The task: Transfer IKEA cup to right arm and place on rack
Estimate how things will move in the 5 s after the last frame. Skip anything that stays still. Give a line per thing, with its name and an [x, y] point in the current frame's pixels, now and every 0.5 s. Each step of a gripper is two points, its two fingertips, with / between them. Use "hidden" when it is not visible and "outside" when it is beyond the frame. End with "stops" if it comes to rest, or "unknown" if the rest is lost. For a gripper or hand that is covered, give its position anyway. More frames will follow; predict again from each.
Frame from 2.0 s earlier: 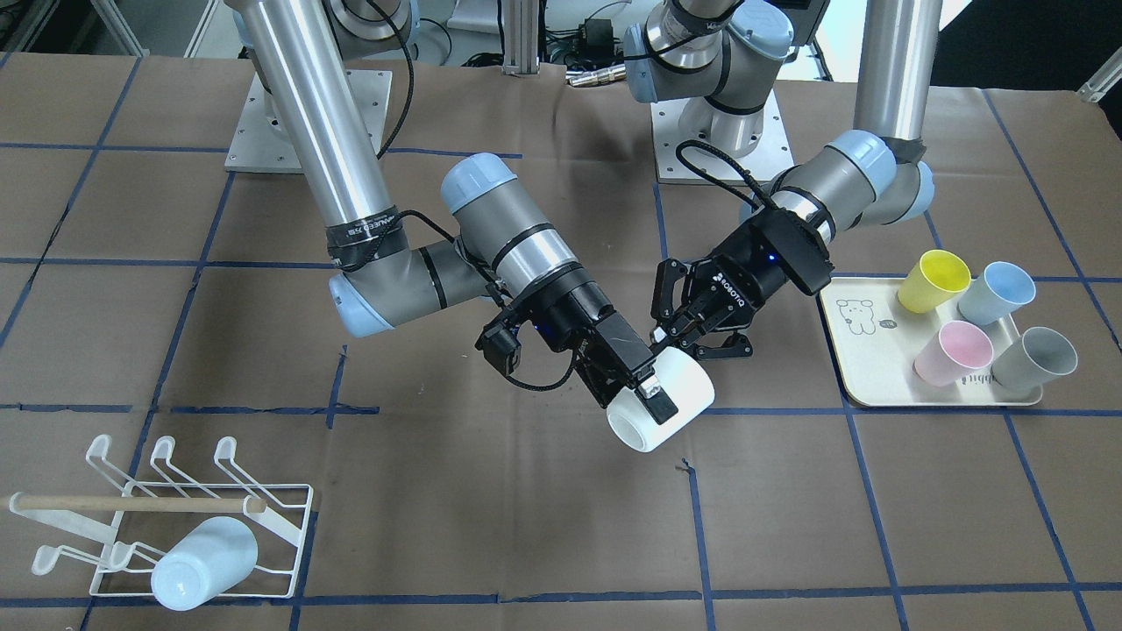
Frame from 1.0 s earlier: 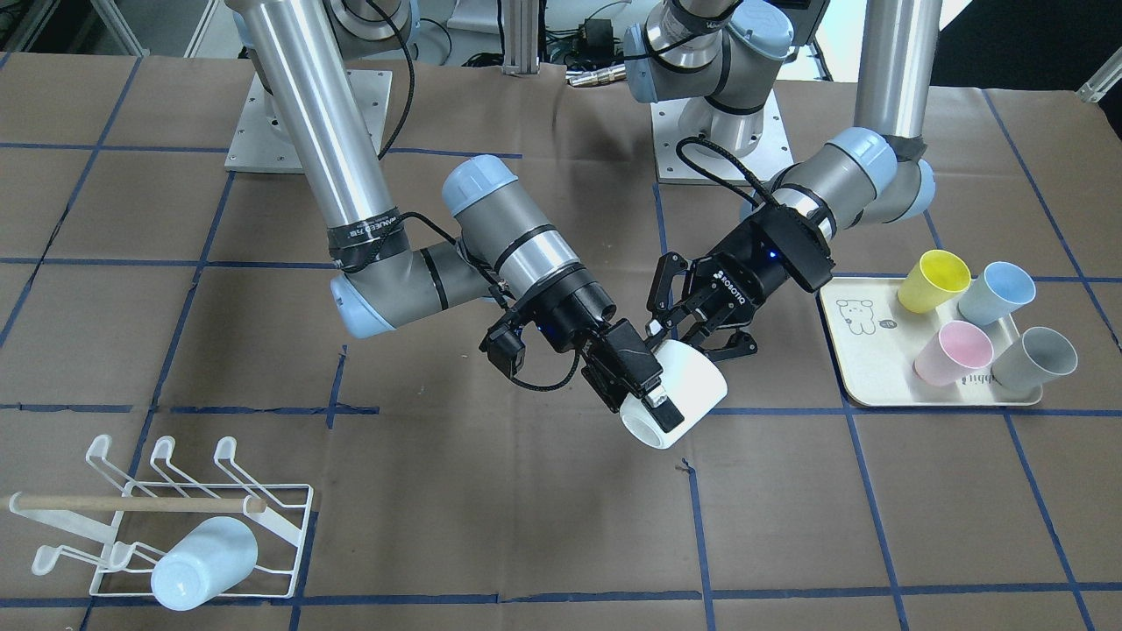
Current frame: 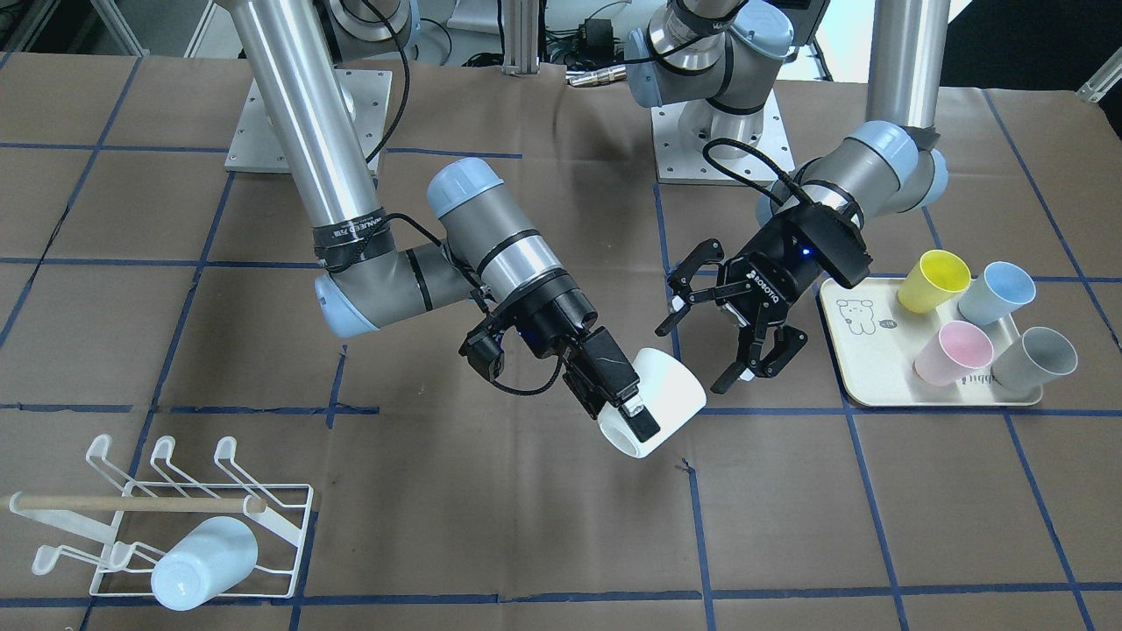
white cup: [652, 403] [601, 423] [495, 444] [371, 461] [222, 476] [73, 490] [7, 503] [13, 517] [16, 535] [12, 560] [16, 571]
robot's left gripper: [710, 388]/[660, 336] [786, 380]/[731, 333] [828, 419]/[773, 399] [818, 403]/[754, 404] [829, 311]/[755, 322] [826, 265]/[747, 274] [832, 267]/[750, 272] [826, 281]/[744, 284] stops
robot's right gripper: [651, 434]/[638, 441] [600, 457]/[590, 463] [505, 468]/[479, 487] [382, 481]/[328, 501] [202, 506]/[126, 515] [16, 521]/outside outside outside outside outside outside

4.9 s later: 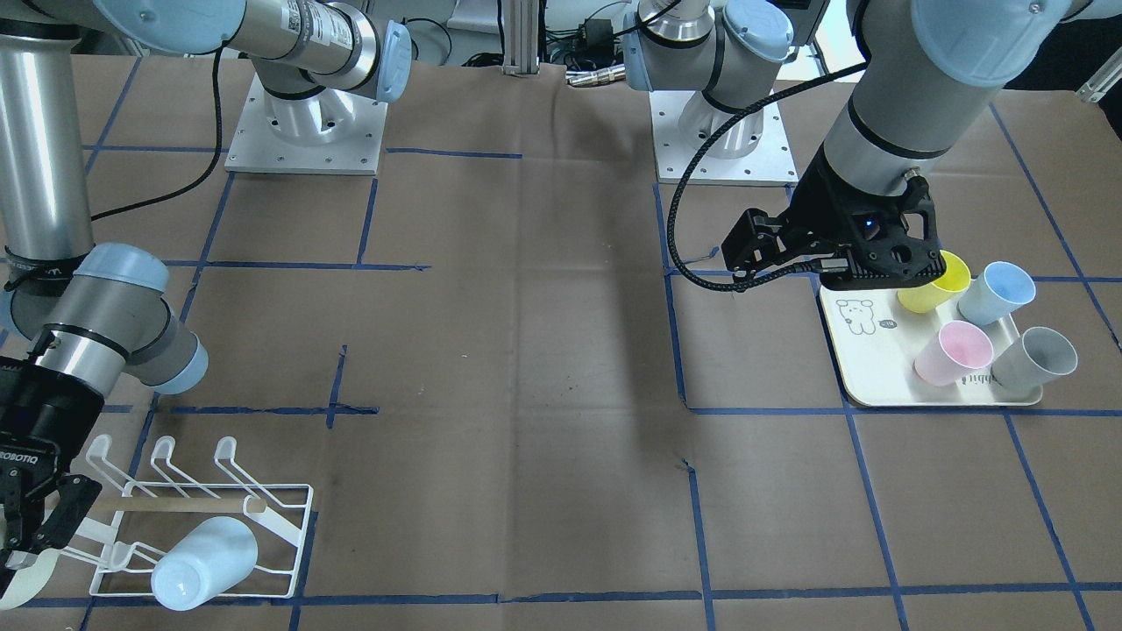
white cup: [12, 571] [29, 570] [45, 570] [60, 571] [74, 571] stops
robot's right gripper: outside [8, 607]/outside [33, 607]/outside [39, 601]/outside [28, 595]/outside outside outside [64, 429]/outside [223, 292]/[145, 287] [318, 214]/[241, 217] [363, 189]/[282, 197]

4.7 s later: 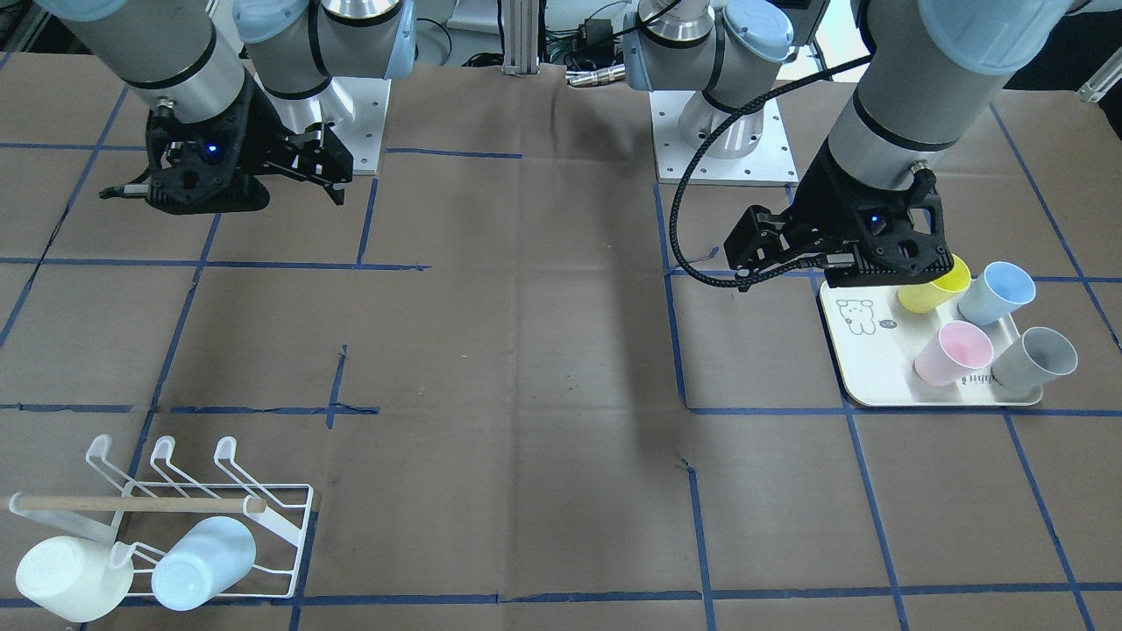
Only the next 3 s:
robot's right gripper: [341, 198]/[261, 203] [368, 187]/[288, 195] [368, 203]/[286, 208] [363, 214]/[281, 217] stops

